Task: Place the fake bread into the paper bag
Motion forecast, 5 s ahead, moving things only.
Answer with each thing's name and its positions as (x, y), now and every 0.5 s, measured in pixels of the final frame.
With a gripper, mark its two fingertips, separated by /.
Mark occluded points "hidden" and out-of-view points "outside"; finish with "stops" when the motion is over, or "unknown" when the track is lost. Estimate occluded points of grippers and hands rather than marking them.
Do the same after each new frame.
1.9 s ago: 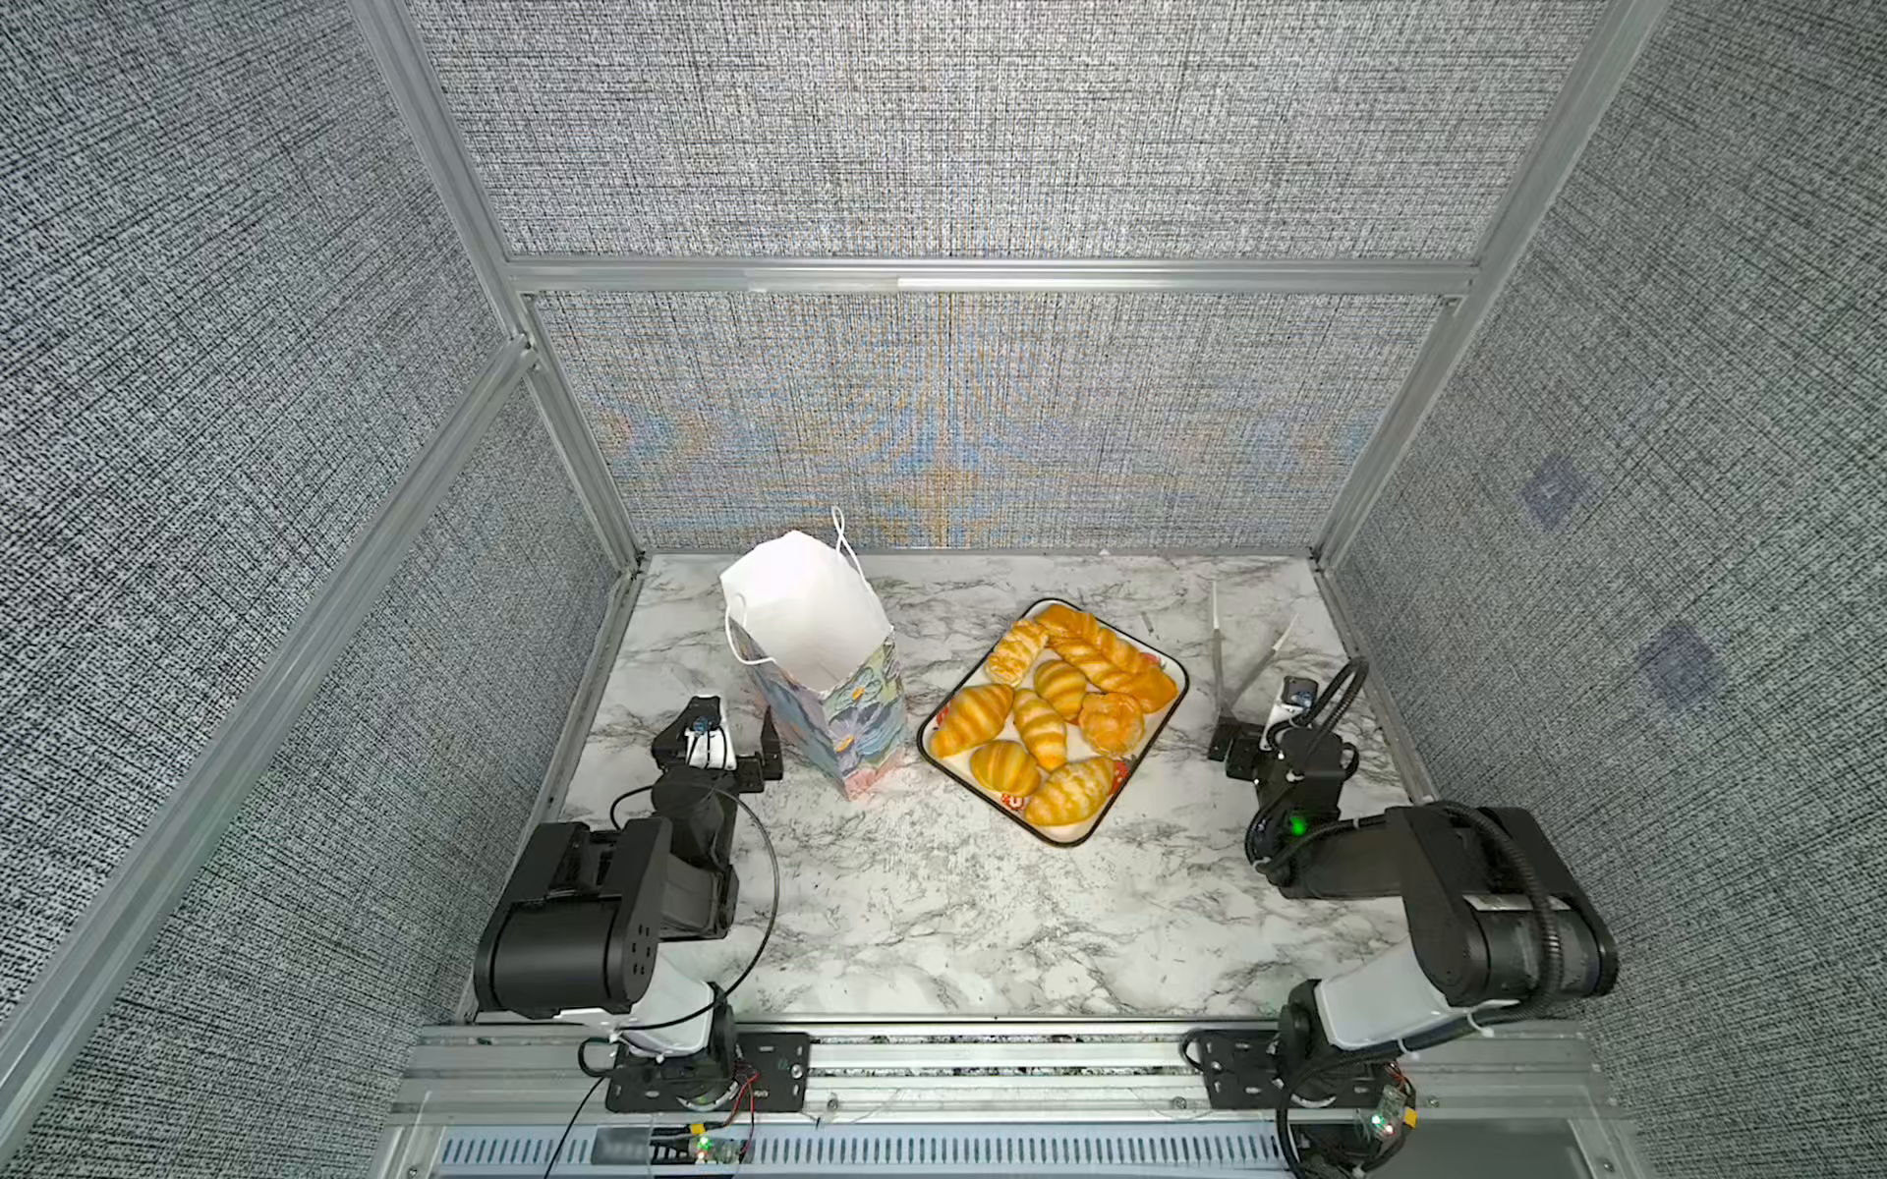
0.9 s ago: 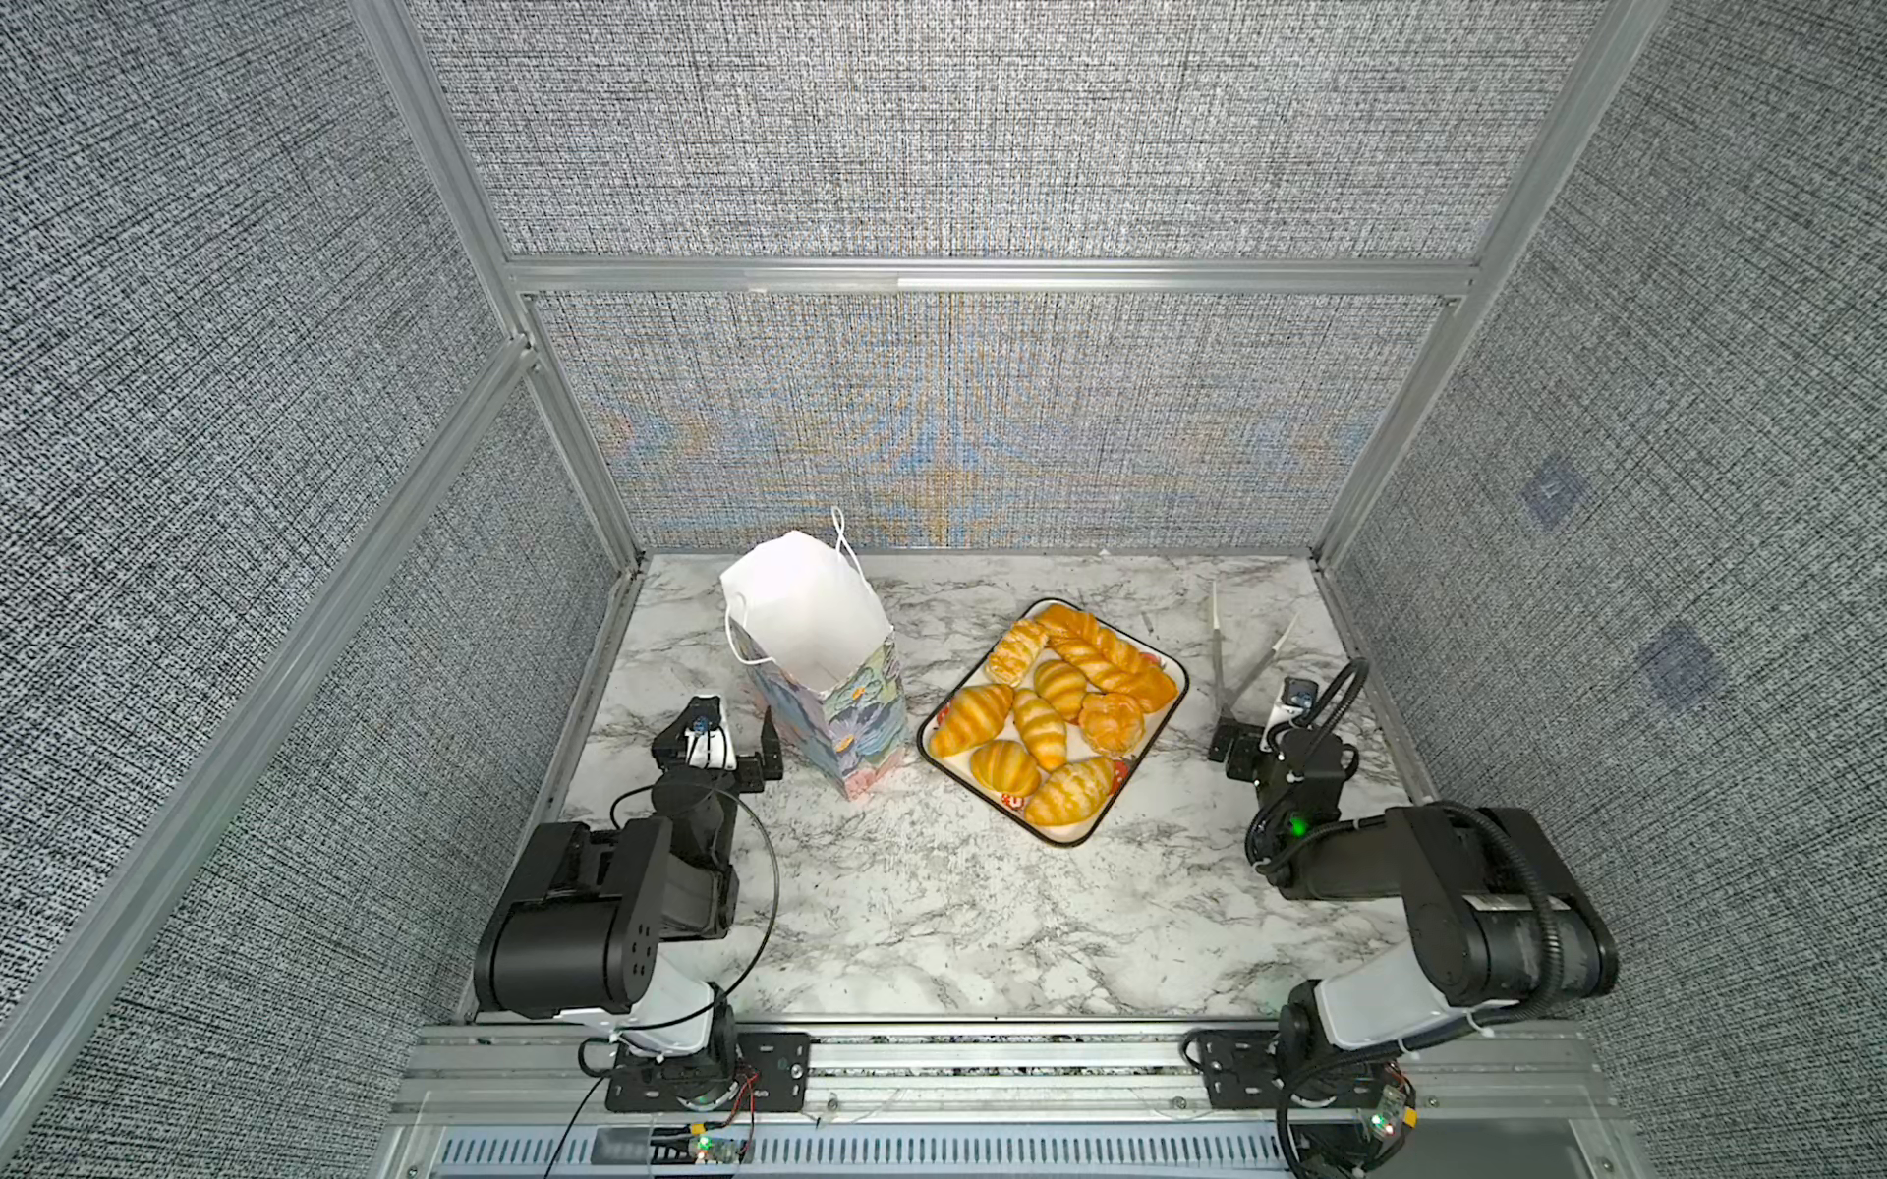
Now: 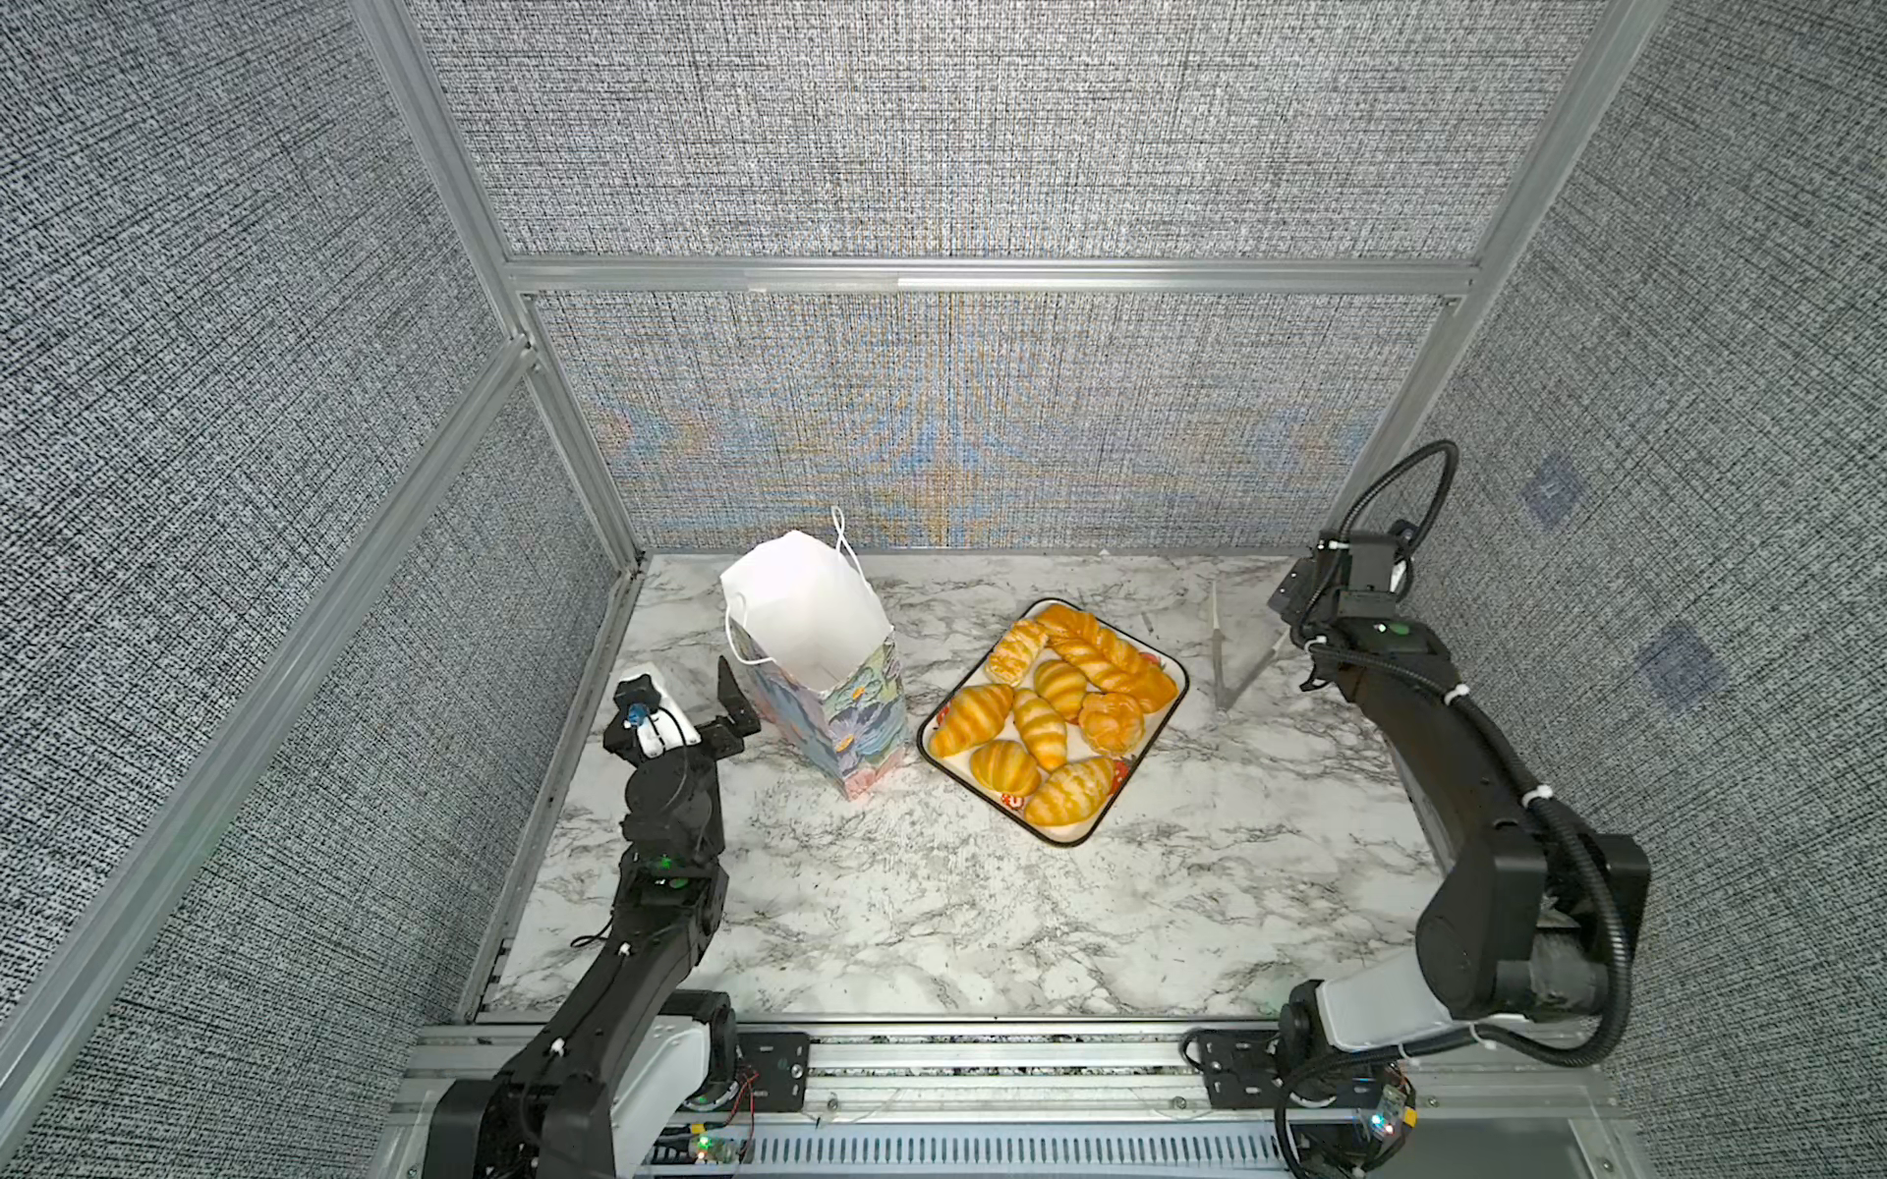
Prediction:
left gripper: (643, 666)/(725, 660) (624, 612)/(709, 604) (682, 622)/(743, 624) (727, 638)/(743, 642) (732, 641)/(742, 644) stops
right gripper: (1274, 598)/(1336, 601) (1245, 612)/(1310, 629) (1230, 627)/(1297, 656) (1216, 637)/(1283, 672) (1209, 629)/(1279, 667) (1204, 631)/(1274, 667) (1199, 646)/(1268, 675) (1194, 660)/(1262, 684) (1205, 663)/(1251, 678) (1217, 666)/(1253, 678) (1221, 664)/(1258, 674)

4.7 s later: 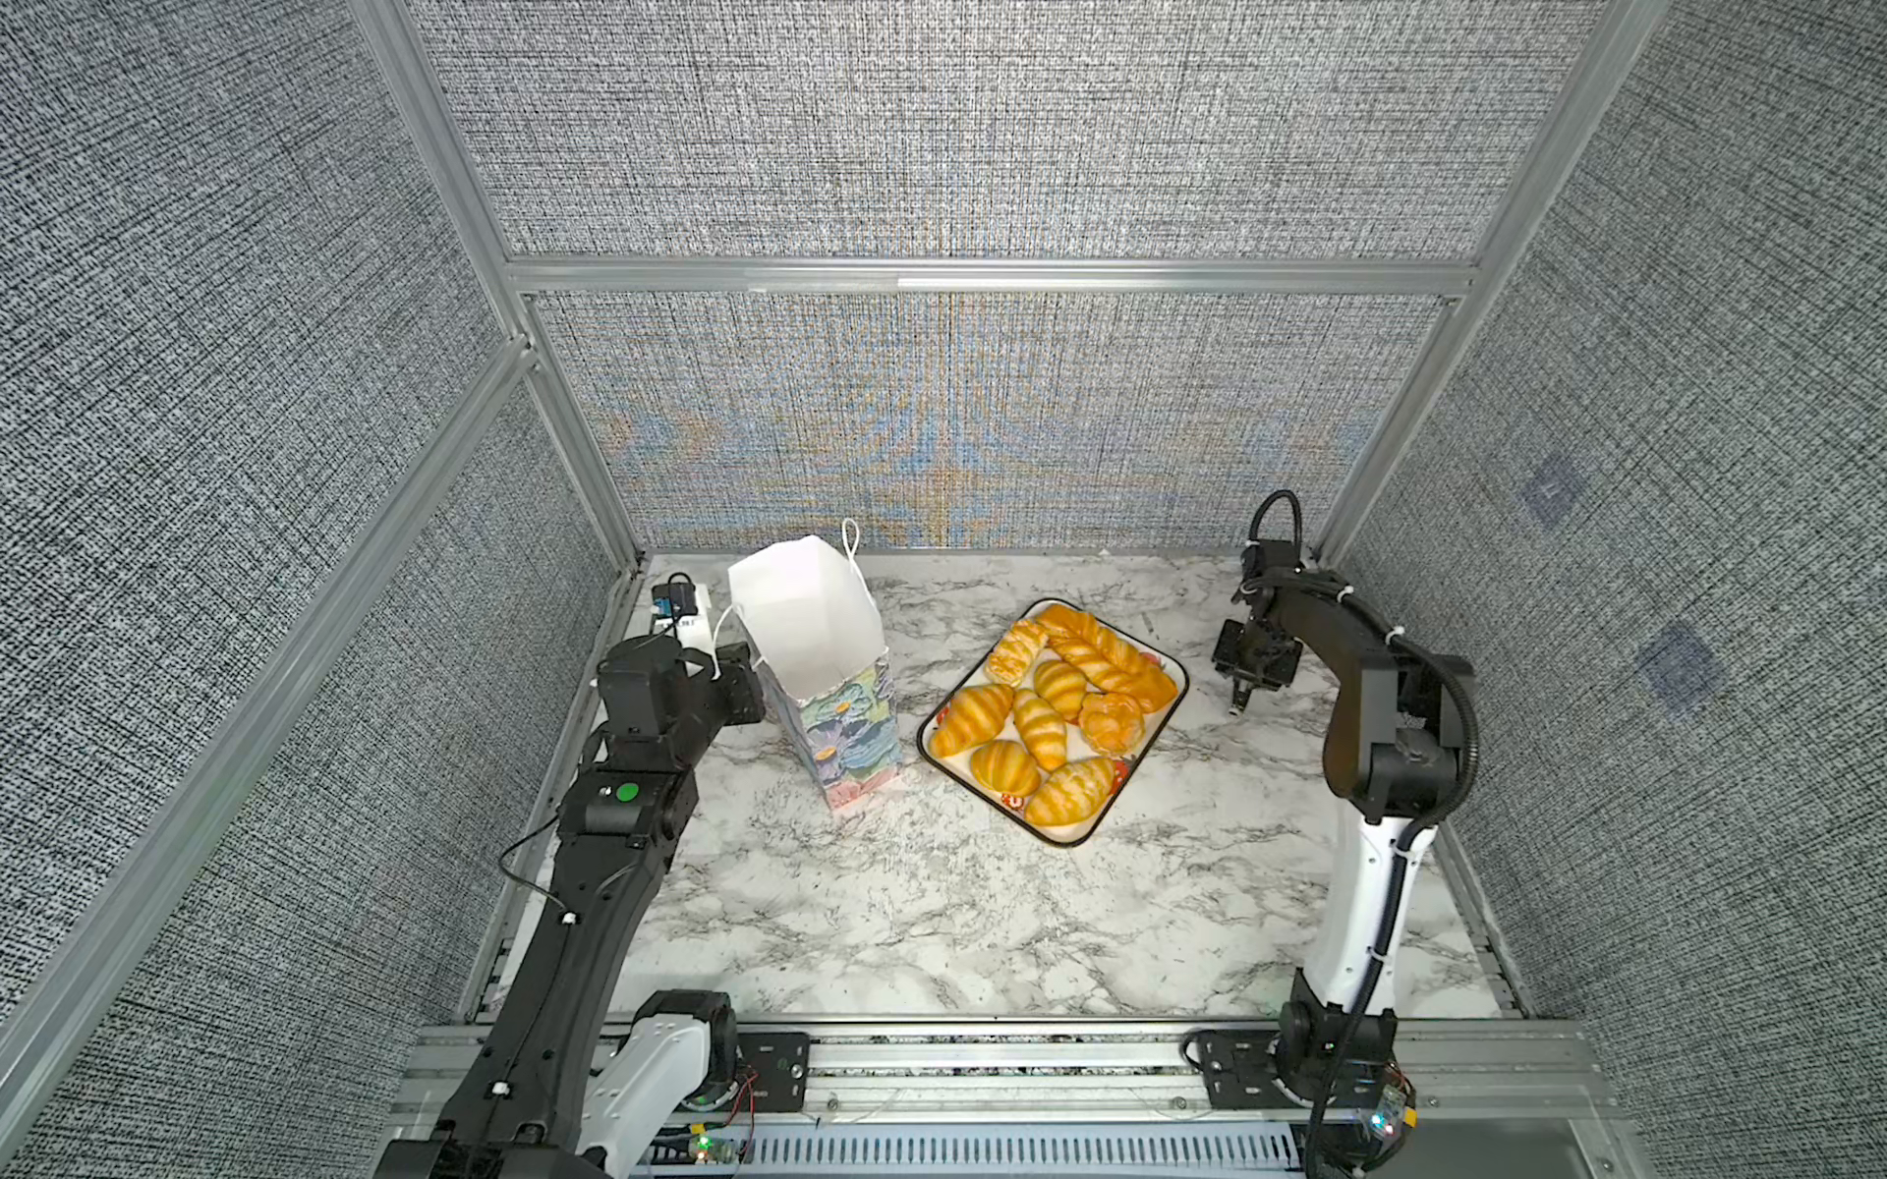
white-tipped tongs: (1250, 648) (1249, 644) (1247, 640) (1185, 638) (1155, 674) (1159, 731) (1147, 740) stops
right gripper: (1221, 666)/(1256, 678) (1222, 662)/(1259, 671) (1223, 658)/(1261, 665) (1171, 659)/(1212, 659) (1145, 696)/(1185, 687) (1153, 752)/(1188, 737) (1141, 760)/(1176, 746) stops

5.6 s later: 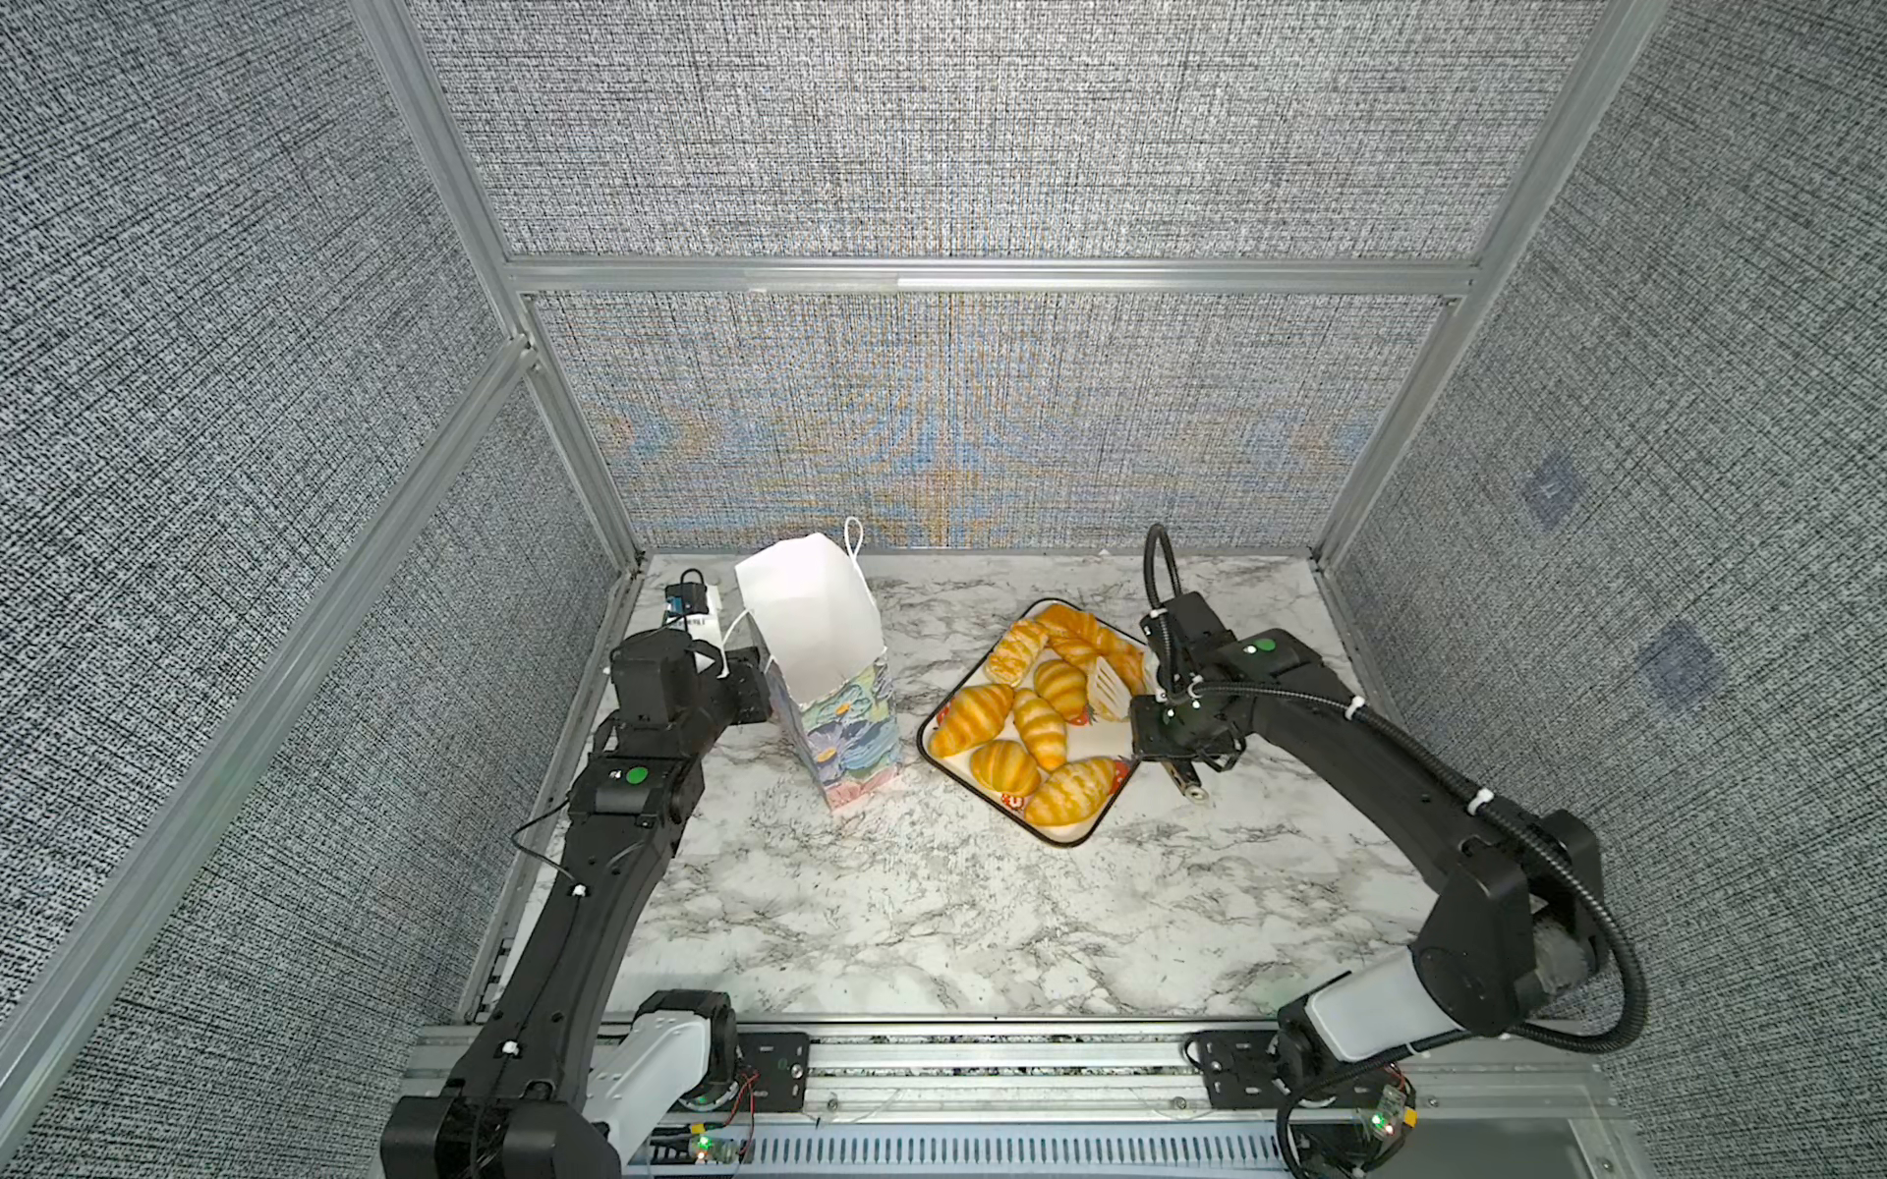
white-tipped tongs: (1147, 725) (1115, 669) (1050, 623) (976, 605) (908, 613) (887, 631) (889, 647) (894, 660) (900, 653) (922, 643) (979, 648)
round fake bun: (1114, 684) (1072, 619) (992, 564) (910, 547) (831, 557) (811, 584) (819, 599) (829, 613) hidden hidden hidden
right gripper: (1144, 743)/(1171, 731) (1115, 698)/(1143, 686) (1052, 662)/(1081, 649) (980, 647)/(1010, 633) (914, 651)/(943, 637) (893, 669)/(923, 654) (895, 682)/(925, 667) (899, 695)/(929, 680) (897, 692)/(938, 669) (920, 688)/(961, 663) (974, 694)/(1015, 671)

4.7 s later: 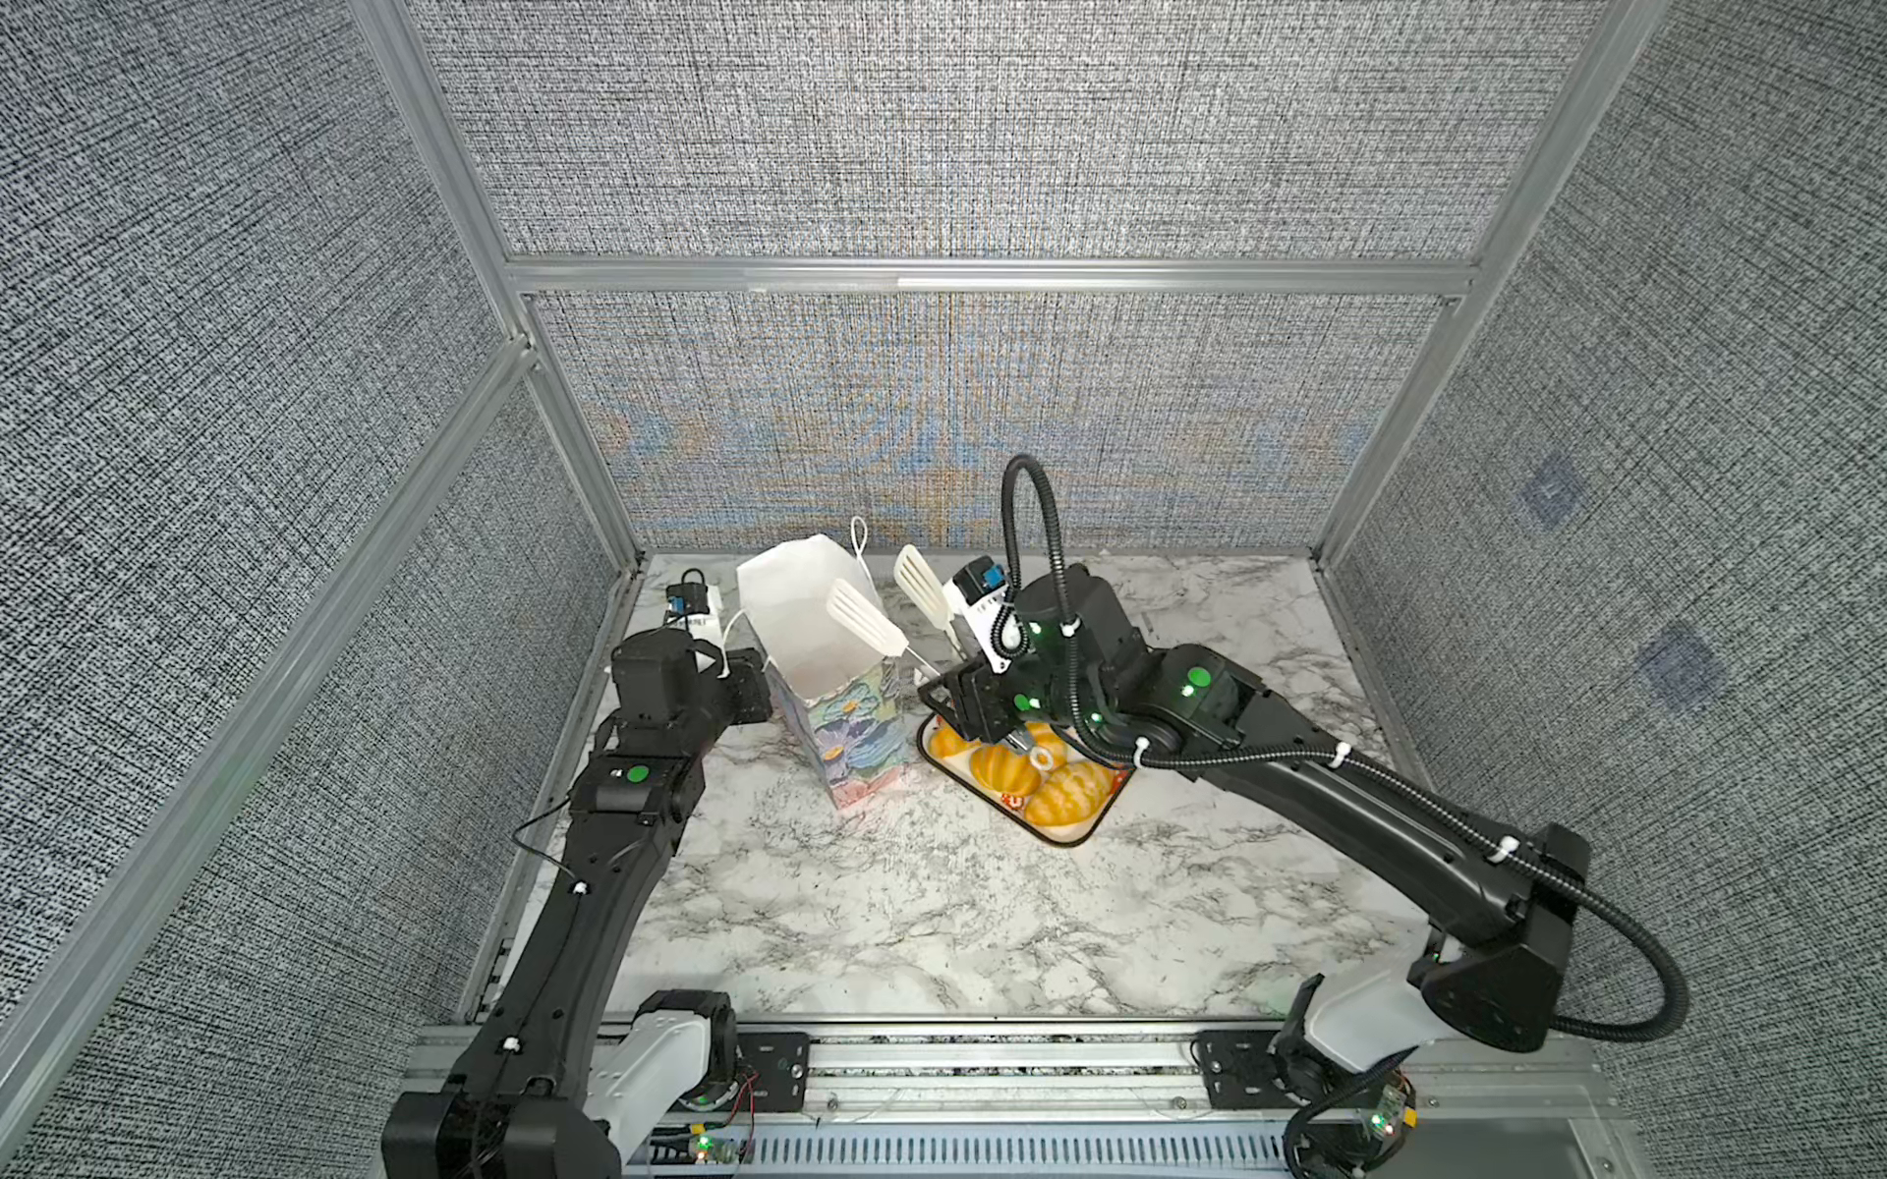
white-tipped tongs: (935, 640) (1008, 654) (1073, 699) (1097, 763) (1112, 792) (1112, 806) (1114, 808) (1121, 811) (1126, 799) stops
right gripper: (932, 687)/(973, 660) (1002, 699)/(1044, 678) (1067, 734)/(1109, 716) (1091, 787)/(1132, 769) (1104, 813)/(1145, 795) (1106, 824)/(1144, 806) (1108, 825)/(1144, 808) (1117, 825)/(1144, 811) (1121, 811)/(1147, 799) stops

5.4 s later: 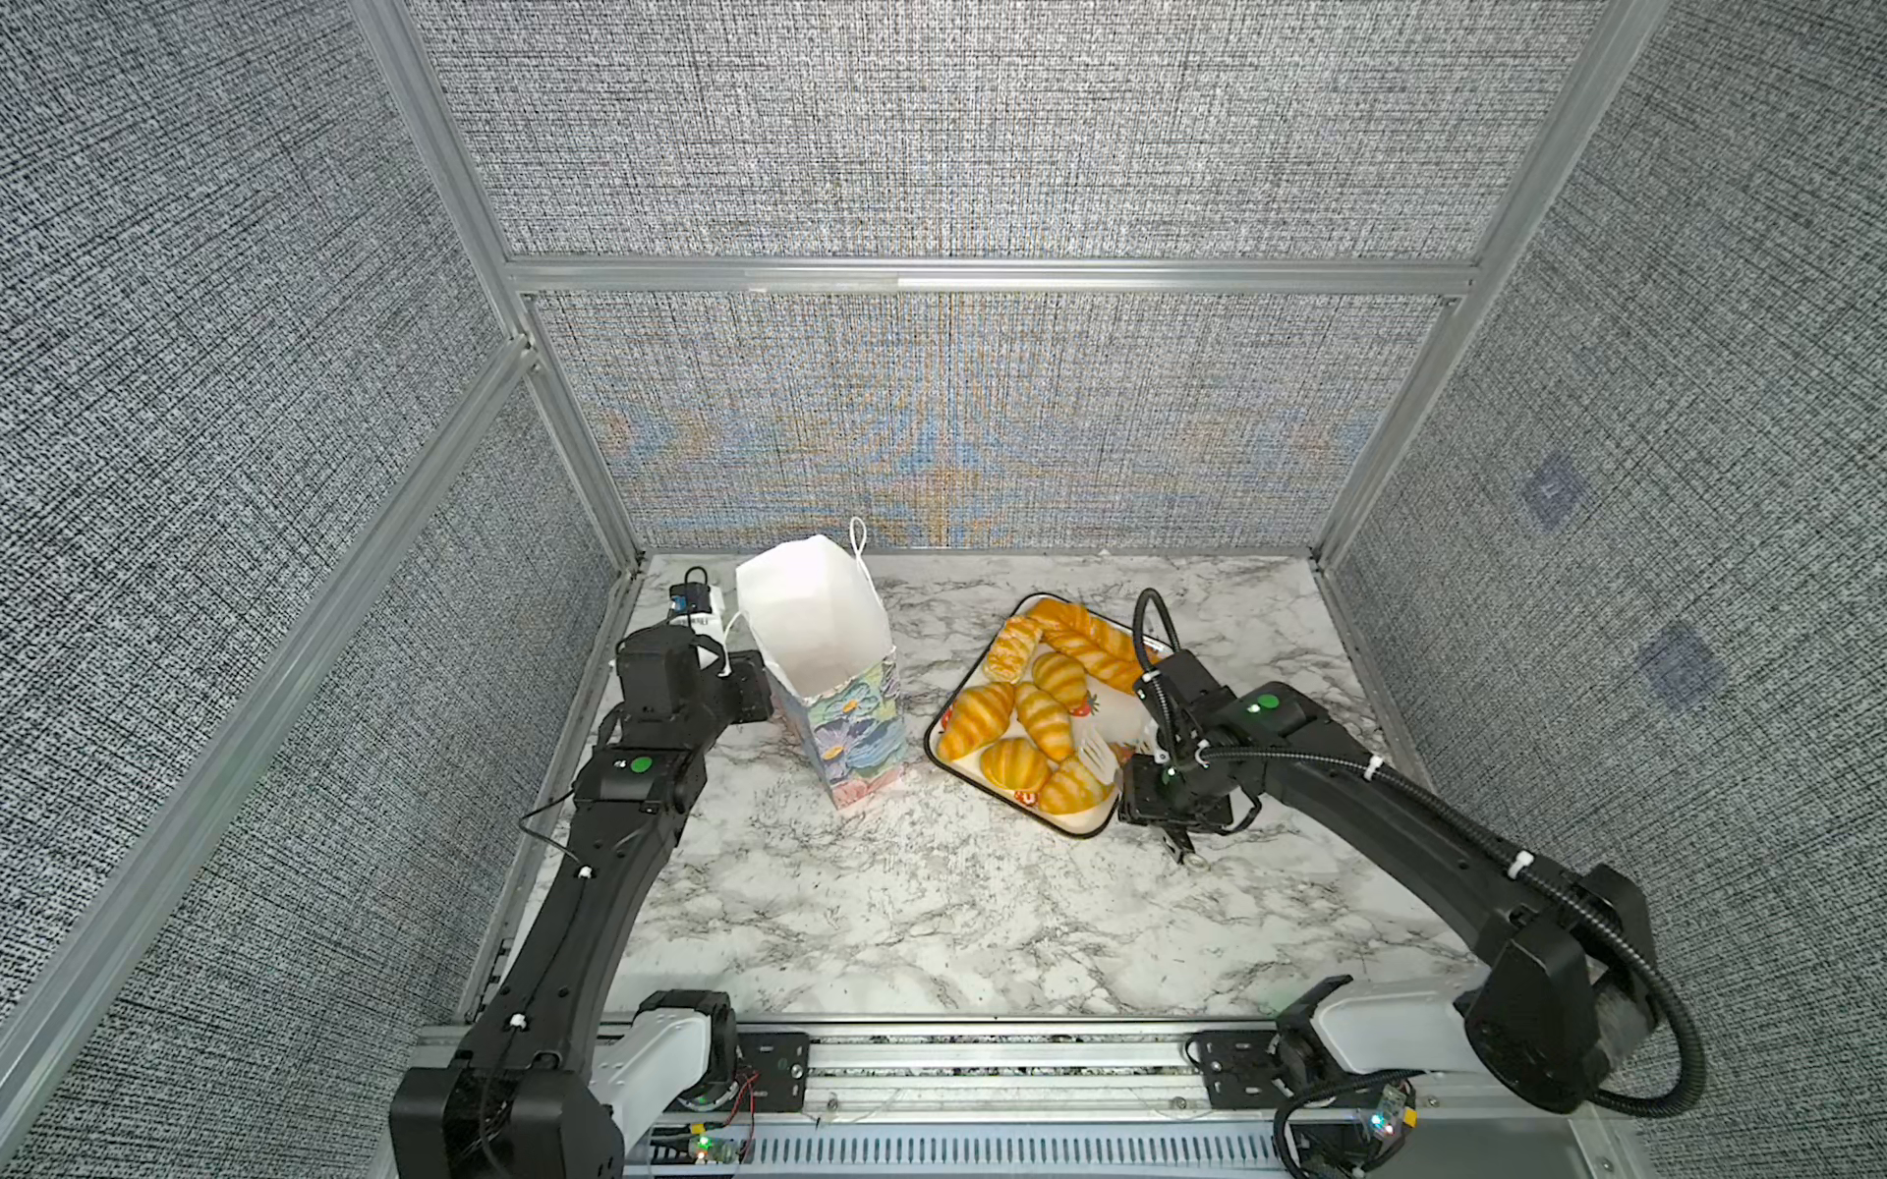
white-tipped tongs: (1138, 787) (1125, 788) (1119, 790) (1115, 790) (1124, 785) (1136, 772) (1123, 719) (1104, 656) (1086, 593) (1050, 548) (952, 542)
fake croissant: (1082, 781) (1081, 780) (1079, 780) (1079, 781) (1084, 774) (1097, 758) (1081, 698) (1057, 627) (1034, 556) (988, 504) (873, 492)
right gripper: (1132, 802)/(1159, 787) (1118, 803)/(1149, 787) (1109, 805)/(1141, 787) (1106, 805)/(1136, 787) (1118, 800)/(1145, 785) (1132, 789)/(1159, 775) (1120, 742)/(1148, 728) (1102, 686)/(1130, 673) (1083, 630)/(1112, 618) (1044, 592)/(1076, 581) (952, 584)/(982, 569)

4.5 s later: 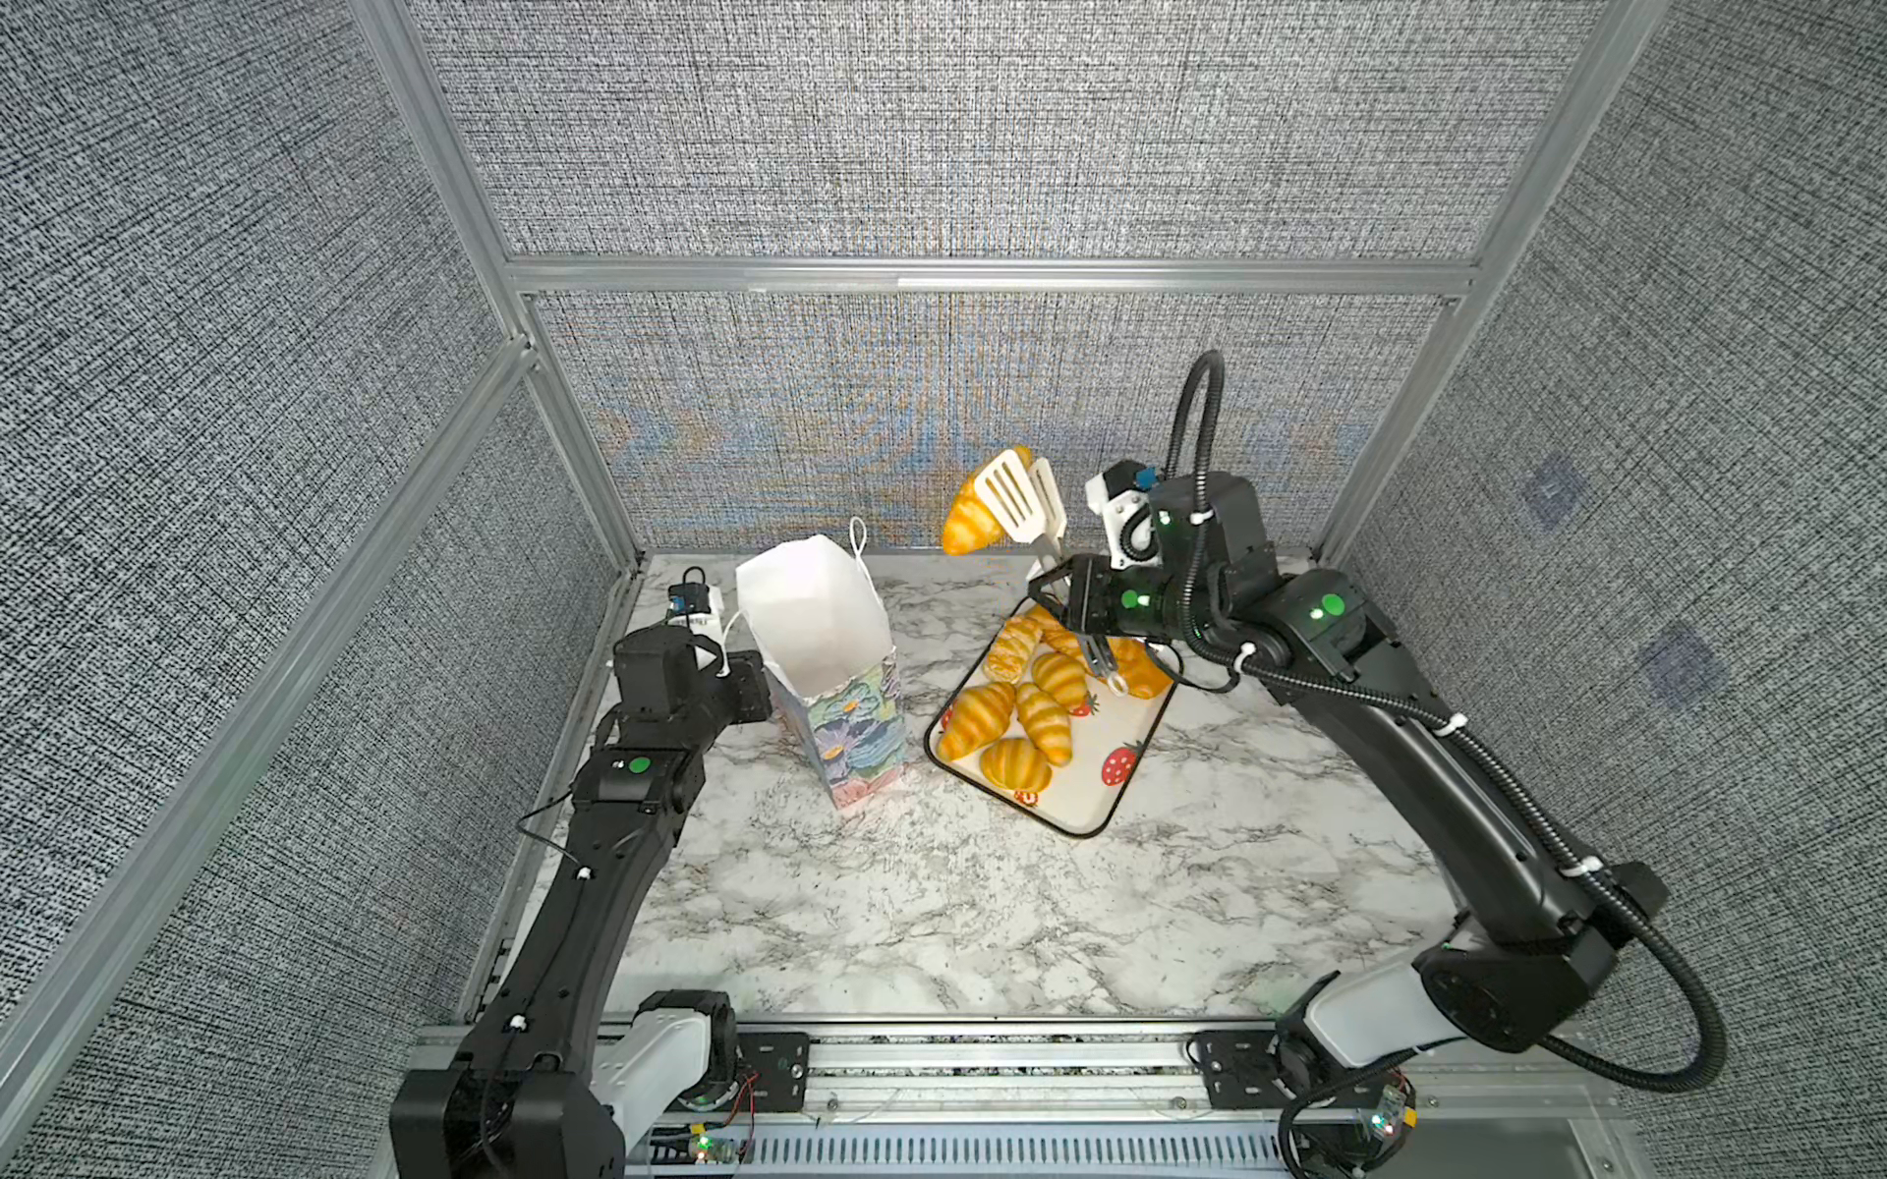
white-tipped tongs: (1050, 548) (952, 542) (888, 576) (867, 603) (884, 622) (891, 635) (897, 641) (899, 637) (899, 622) (943, 583) (1023, 588)
fake croissant: (988, 504) (873, 492) (811, 544) (796, 582) (819, 604) (826, 619) (830, 625) hidden hidden hidden hidden
right gripper: (1044, 592)/(1076, 581) (952, 584)/(982, 569) (896, 620)/(926, 605) (879, 646)/(909, 631) (895, 663)/(925, 648) (901, 676)/(931, 661) (902, 683)/(935, 664) (901, 679)/(939, 657) (896, 663)/(938, 640) (938, 627)/(979, 606) (1015, 631)/(1058, 614)

